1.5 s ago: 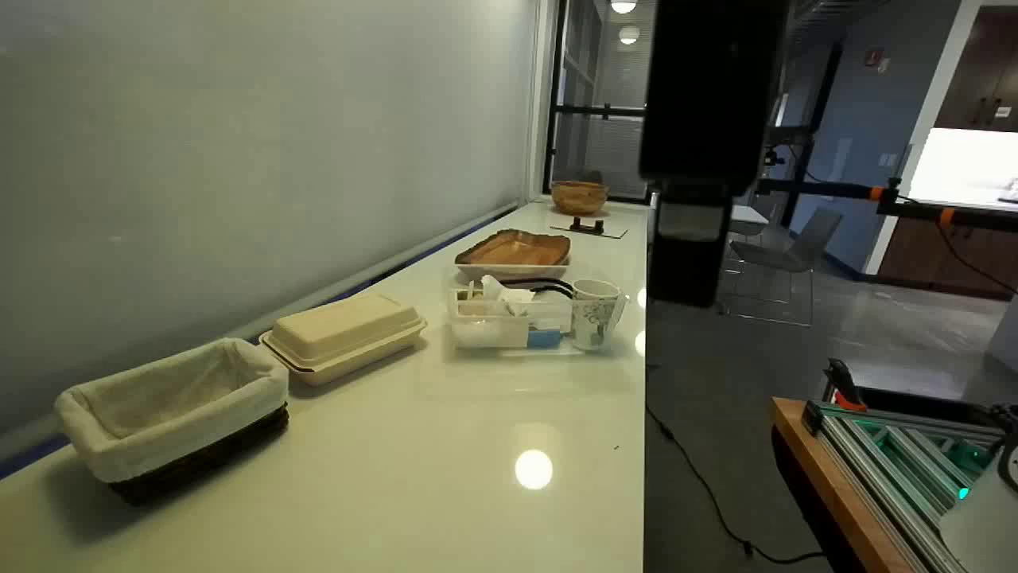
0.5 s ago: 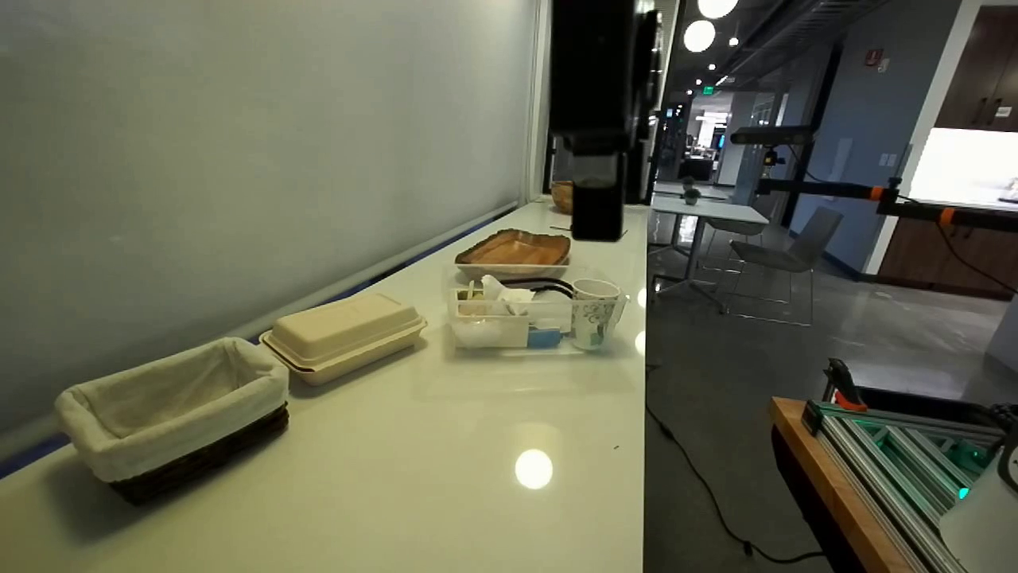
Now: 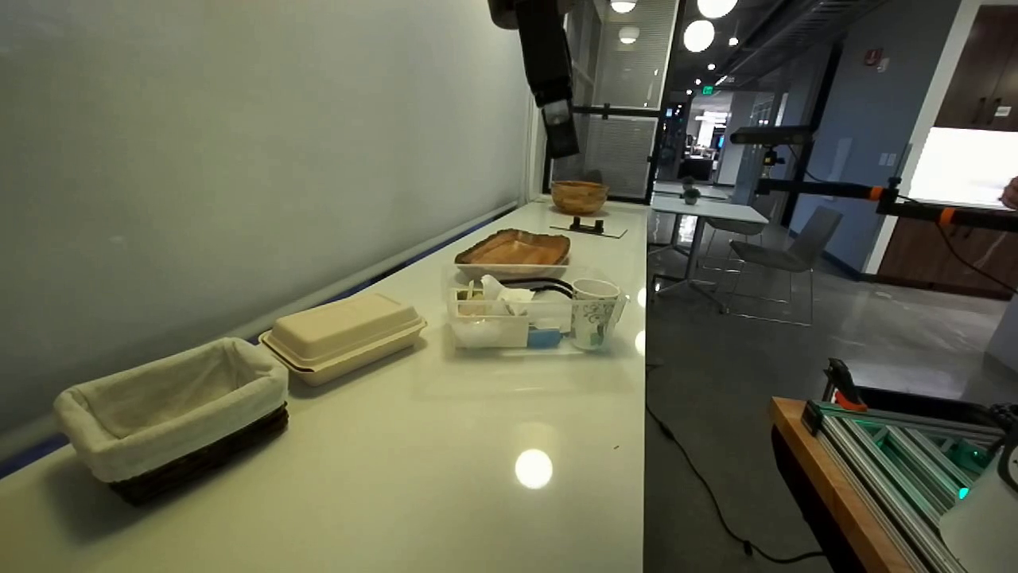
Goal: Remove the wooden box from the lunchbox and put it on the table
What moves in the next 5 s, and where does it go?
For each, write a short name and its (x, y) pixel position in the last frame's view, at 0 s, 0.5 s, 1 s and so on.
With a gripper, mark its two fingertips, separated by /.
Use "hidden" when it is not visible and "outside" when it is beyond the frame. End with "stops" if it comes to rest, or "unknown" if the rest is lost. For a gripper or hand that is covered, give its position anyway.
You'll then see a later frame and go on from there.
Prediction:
gripper: (567, 156)/(566, 159) (533, 152)/(520, 166) (522, 158)/(518, 168) (515, 196)/(519, 204) (512, 228)/(512, 242) (509, 239)/(509, 253) (519, 270)/(518, 285) (514, 281)/(510, 297) (509, 284)/(506, 301) (509, 292)/(506, 309) (510, 295)/(506, 311)

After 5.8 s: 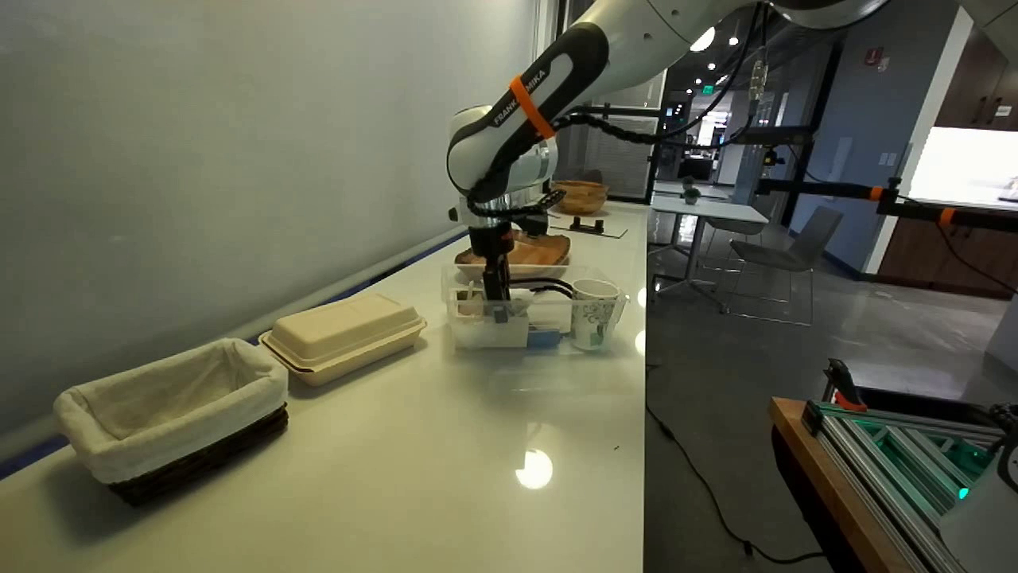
gripper: (506, 306)/(504, 321) (505, 307)/(502, 321) (504, 301)/(500, 315) (495, 297)/(493, 310) (490, 302)/(489, 310) (474, 305)/(474, 312) (469, 308)/(470, 314) (471, 311)/(472, 316) (470, 315)/(470, 320) stops

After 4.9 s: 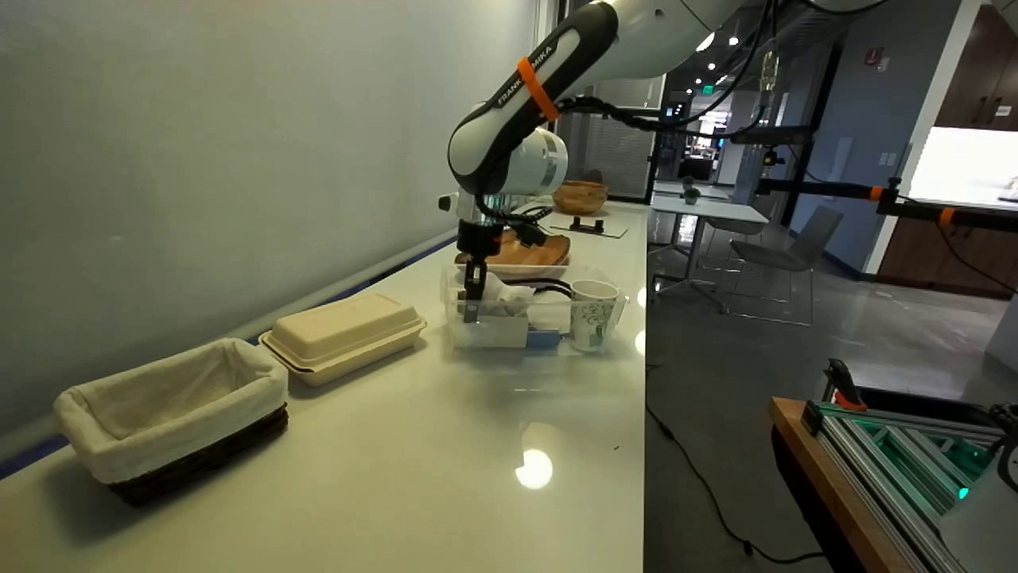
wooden box with items: (490, 322) (485, 312) (476, 288) (470, 300) (464, 312) (460, 319) (443, 321) (377, 379) (336, 480) (334, 541) (337, 545)
clear plastic lunchbox: (533, 315) (526, 317) (519, 318) (513, 318) (507, 318) stops
patterned paper cup: (593, 314) (587, 315) (581, 315) (577, 314) (573, 313) (569, 312) (568, 312) (568, 312) (568, 312) hidden (568, 312)
black cable: (531, 286) (526, 286) (520, 285) (514, 287) (508, 290) (503, 292) (501, 293) (501, 293) (501, 293) hidden (501, 293)
crumpled clear plastic wrap: (472, 331) (465, 323) (456, 299) (468, 320) (479, 340) (486, 353) (474, 357) (452, 419) (448, 513) (450, 552) (457, 553)
gripper: (471, 320)/(472, 322) (466, 310)/(466, 312) (457, 284)/(457, 285) (433, 254)/(434, 256) (450, 306)/(452, 308) (474, 323)/(477, 326) (469, 323)/(472, 325) (420, 364)/(426, 366) (420, 481)/(428, 482) (424, 541)/(432, 541) (358, 498)/(416, 500)

